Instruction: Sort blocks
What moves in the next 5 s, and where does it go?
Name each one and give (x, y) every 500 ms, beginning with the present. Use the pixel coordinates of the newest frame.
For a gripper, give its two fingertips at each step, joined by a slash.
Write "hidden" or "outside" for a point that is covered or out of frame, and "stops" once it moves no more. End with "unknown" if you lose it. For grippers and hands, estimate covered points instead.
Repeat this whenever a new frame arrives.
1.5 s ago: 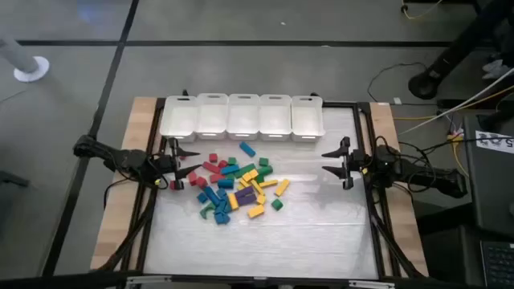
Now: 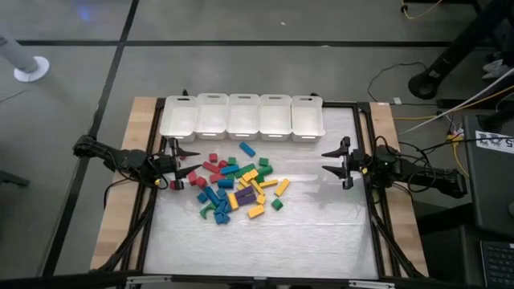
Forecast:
robot's left gripper: (200, 155)/(202, 165) (200, 155)/(202, 165) (200, 155)/(201, 164) (197, 150)/(197, 158) (200, 148)/(200, 158) (210, 164)/(210, 174) (216, 177)/(215, 187) (205, 180)/(205, 189) stops

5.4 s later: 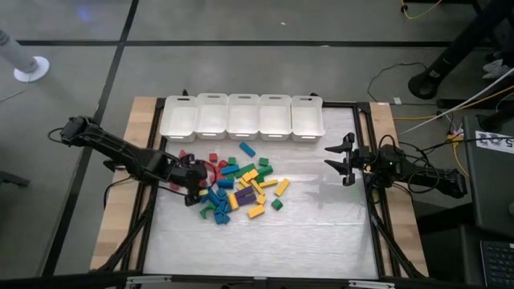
red rectangular block: (202, 182) (202, 182) hidden hidden hidden (205, 152) (202, 128) hidden (218, 124) stops
robot's left gripper: (204, 177)/(206, 188) (198, 176)/(204, 185) (198, 174)/(204, 182) (198, 174)/(205, 182) (200, 177)/(203, 181) (206, 158)/(210, 163) (192, 121)/(197, 123) (201, 112)/(206, 114) (200, 114)/(208, 119) (204, 114)/(212, 120) (208, 118)/(215, 124)
robot's right gripper: (324, 160)/(324, 149) (324, 160)/(324, 149) (324, 160)/(324, 149) (324, 160)/(324, 149) (324, 160)/(324, 149) (327, 158)/(327, 147) (329, 157)/(329, 146) (321, 161)/(320, 149) (301, 166)/(299, 154) (290, 175)/(288, 165) (287, 182)/(283, 172)

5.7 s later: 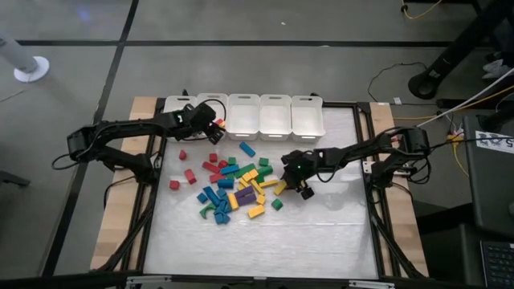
yellow rectangular block: (281, 187) (279, 184) (276, 182) (275, 158) (274, 120) (274, 113) hidden hidden (276, 112) stops
blue block: (222, 193) (222, 193) (222, 193) (222, 193) (222, 193) (222, 193) (222, 193) hidden hidden hidden (218, 157)
robot's left gripper: (208, 118)/(215, 124) (209, 119)/(217, 126) (212, 121)/(219, 128) (213, 143)/(218, 151) (214, 158)/(217, 168) (217, 167)/(218, 177) (224, 173)/(225, 183) (224, 178)/(225, 188) (224, 179)/(225, 189) (224, 181)/(225, 187) (219, 162)/(221, 168)
robot's right gripper: (286, 189)/(281, 180) (286, 192)/(282, 183) (280, 186)/(277, 181) (274, 157)/(271, 152) (280, 123)/(279, 117) (276, 121)/(274, 113) (279, 119)/(278, 108) (277, 122)/(274, 112) (274, 127)/(271, 118) (276, 133)/(272, 125) (285, 146)/(284, 135)

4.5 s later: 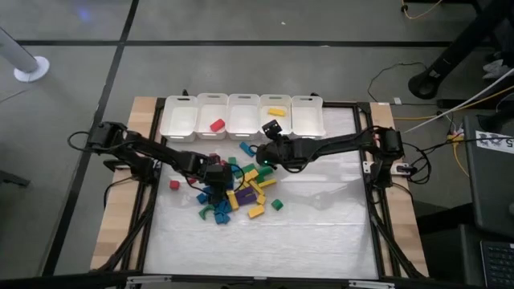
blue block: hidden (218, 157) (197, 131) hidden hidden hidden hidden (190, 128) stops
robot's left gripper: (224, 181)/(225, 187) (219, 162)/(221, 168) (187, 129)/(192, 132) (176, 121)/(182, 123) (177, 118)/(185, 121) (182, 119)/(191, 124) (197, 146)/(203, 151) (177, 168)/(184, 173) (172, 172)/(180, 176) (176, 164)/(185, 168) (178, 157)/(187, 161)
robot's right gripper: (276, 133)/(272, 125) (285, 146)/(284, 135) (276, 179)/(273, 169) (275, 188)/(271, 178) (273, 188)/(270, 177) (273, 189)/(270, 179) (270, 185)/(268, 180) (273, 178)/(271, 174) (277, 144)/(276, 141) (285, 119)/(285, 113) (285, 120)/(285, 113)

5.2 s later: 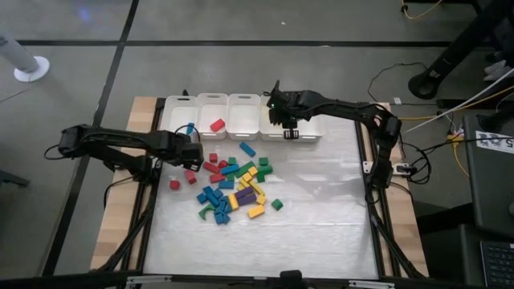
robot's left gripper: (179, 158)/(188, 161) (178, 153)/(187, 156) (178, 153)/(187, 156) (180, 155)/(188, 158) (189, 155)/(192, 157) (207, 154)/(209, 155) (217, 141)/(219, 142) (213, 116)/(218, 120) (211, 115)/(217, 121) (210, 116)/(217, 121) (218, 129)/(224, 135)
robot's right gripper: (285, 122)/(285, 115) (284, 131)/(283, 125) (288, 137)/(287, 130) (286, 138)/(285, 131) (277, 166)/(274, 160) (273, 171)/(271, 165) (269, 171)/(268, 165) (269, 171)/(268, 165) (268, 173)/(267, 163) (270, 177)/(269, 166) (271, 175)/(270, 169)

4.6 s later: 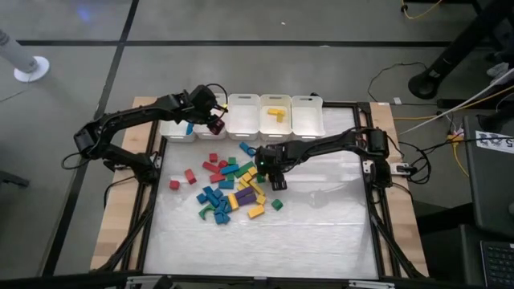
robot's left gripper: (211, 116)/(218, 121) (220, 131)/(225, 137) (226, 141)/(231, 148) (231, 151)/(235, 159) (240, 170)/(241, 180) (247, 186)/(247, 195) (247, 184)/(248, 193) (248, 184)/(249, 192) (247, 184)/(248, 188) (235, 146)/(237, 151) (233, 115)/(235, 119)
robot's right gripper: (270, 177)/(269, 167) (273, 174)/(272, 168) (287, 153)/(286, 146) (308, 126)/(309, 119) (309, 127)/(312, 118) (306, 126)/(309, 117) (302, 126)/(306, 117) (302, 126)/(306, 117) (295, 131)/(298, 122) (286, 152)/(286, 142) (280, 161)/(279, 151)

